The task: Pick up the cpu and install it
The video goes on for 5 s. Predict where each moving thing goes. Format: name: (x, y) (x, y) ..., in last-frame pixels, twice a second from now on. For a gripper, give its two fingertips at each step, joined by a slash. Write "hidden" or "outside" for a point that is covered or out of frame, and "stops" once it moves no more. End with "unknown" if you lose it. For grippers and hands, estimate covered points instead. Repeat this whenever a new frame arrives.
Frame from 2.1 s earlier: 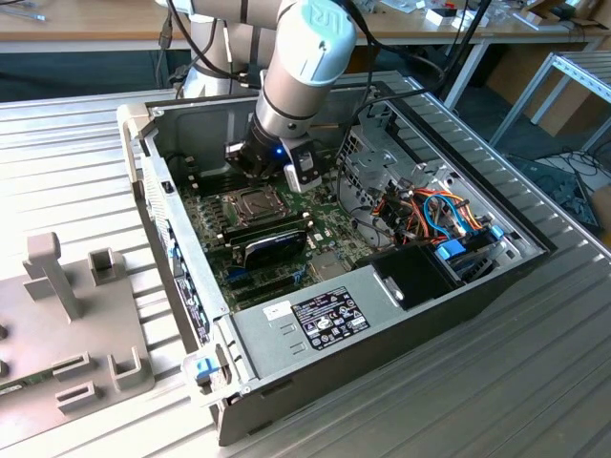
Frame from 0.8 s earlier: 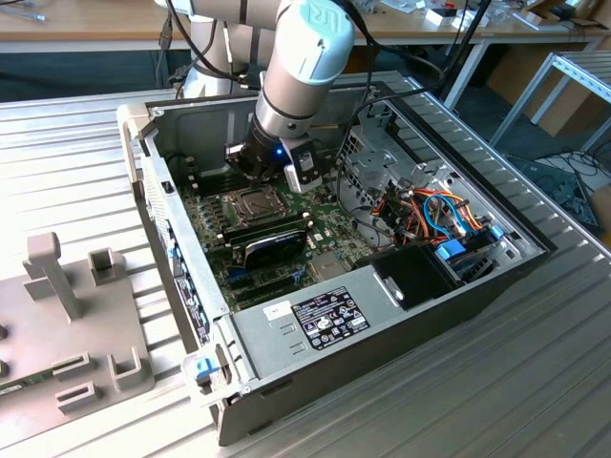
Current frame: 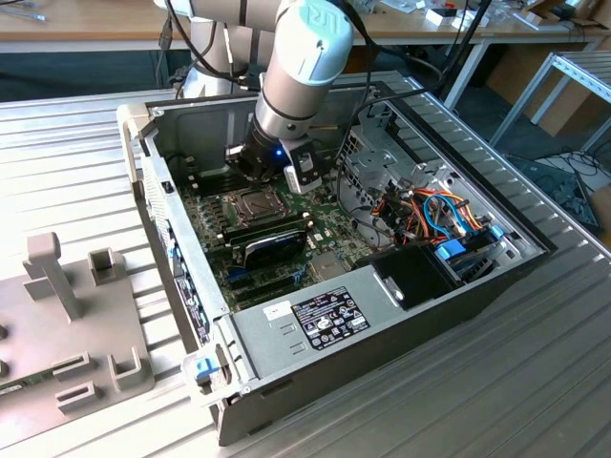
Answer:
gripper: (254, 186)/(253, 186) (253, 185)/(253, 185) (254, 177)/(254, 177) (254, 177)/(254, 177) (254, 177)/(254, 177) (254, 176)/(254, 176) (255, 172)/(255, 172) stops

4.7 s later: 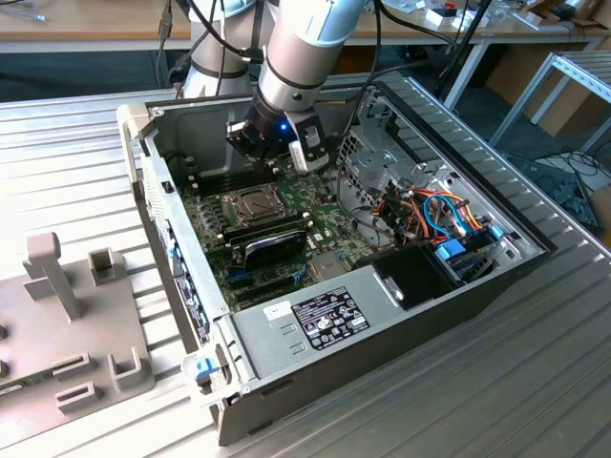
gripper: (256, 168)/(256, 168) (258, 172)/(258, 172) (262, 178)/(262, 178) (269, 189)/(268, 189) (270, 191)/(269, 191) (270, 191)/(270, 191) (270, 191)/(270, 191) (270, 190)/(270, 191) (269, 191)/(269, 191) (265, 192)/(265, 192) (264, 192)/(264, 192)

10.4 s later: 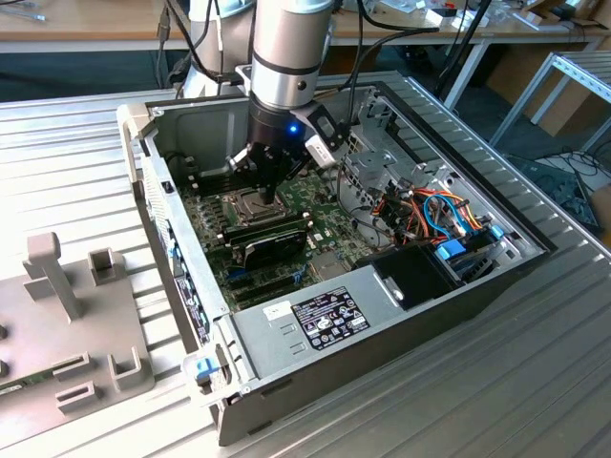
gripper: (265, 200)/(265, 200) (262, 202)/(262, 202) (262, 203)/(261, 203) (261, 203)/(261, 203) (260, 203)/(260, 203) (259, 205)/(258, 205) (258, 207)/(257, 207) stops

